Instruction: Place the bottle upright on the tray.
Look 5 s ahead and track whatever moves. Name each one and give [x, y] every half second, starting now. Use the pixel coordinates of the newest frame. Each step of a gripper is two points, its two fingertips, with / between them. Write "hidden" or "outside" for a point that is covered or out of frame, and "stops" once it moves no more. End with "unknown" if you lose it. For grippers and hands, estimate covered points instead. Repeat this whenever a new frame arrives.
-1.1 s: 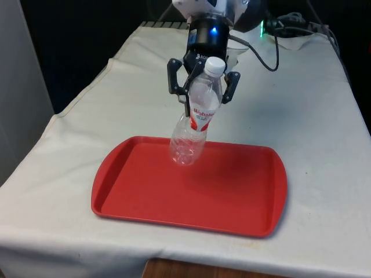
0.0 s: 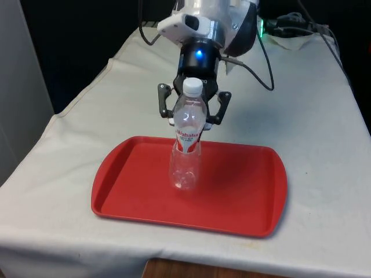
clear plastic water bottle: [188, 137] [185, 142] [179, 147] [176, 148] [174, 149] [176, 151] stops
robot gripper: [179, 140]/[198, 141] [176, 143]/[195, 147] [170, 147]/[189, 151] [166, 148]/[185, 152] [165, 149]/[183, 153] [166, 150]/[185, 154] [161, 148]/[192, 153] [156, 146]/[199, 151] [152, 138]/[201, 143] [149, 125]/[199, 131] [146, 112]/[198, 117]

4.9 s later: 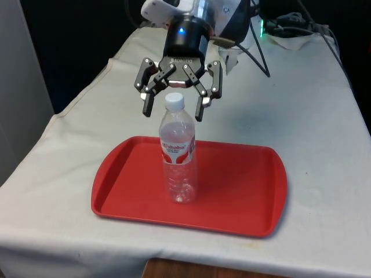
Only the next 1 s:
robot gripper: [147, 116]/[198, 120] [144, 97]/[198, 101] [140, 78]/[197, 81]

